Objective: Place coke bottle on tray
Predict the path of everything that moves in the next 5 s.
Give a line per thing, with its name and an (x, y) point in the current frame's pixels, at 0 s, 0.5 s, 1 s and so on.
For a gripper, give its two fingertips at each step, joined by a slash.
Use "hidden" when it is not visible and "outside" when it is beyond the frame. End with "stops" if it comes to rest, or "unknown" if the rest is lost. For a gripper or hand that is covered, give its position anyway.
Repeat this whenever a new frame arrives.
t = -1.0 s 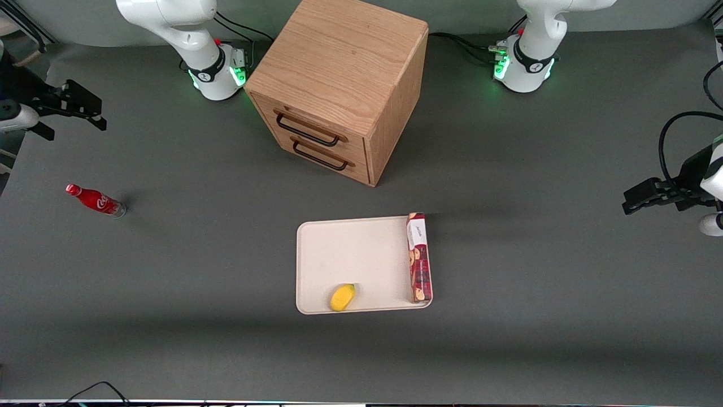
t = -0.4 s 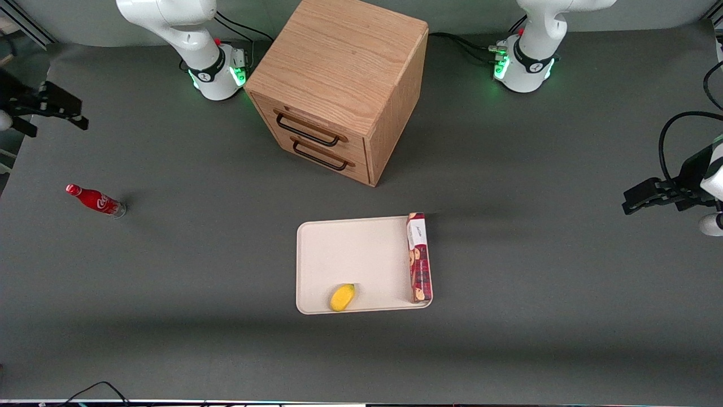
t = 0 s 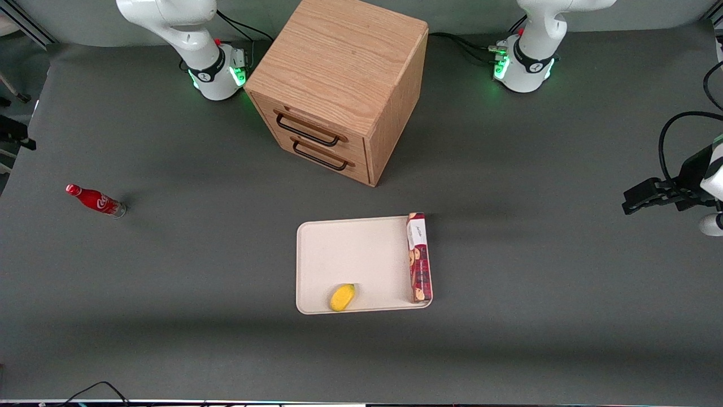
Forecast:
red coke bottle: (98, 201) (98, 201) (98, 201) (94, 200) (85, 197) (103, 182) (206, 192) (295, 228) (311, 242) stops
gripper: outside/(35, 148) (42, 190)/(77, 178) (57, 198)/(88, 186) (70, 197)/(82, 193) (64, 194)/(75, 189) (32, 170)/(48, 164) (195, 177)/(209, 175) (284, 219)/(296, 221) (296, 232)/(306, 235) (277, 227)/(304, 235) (153, 141)/(204, 147)

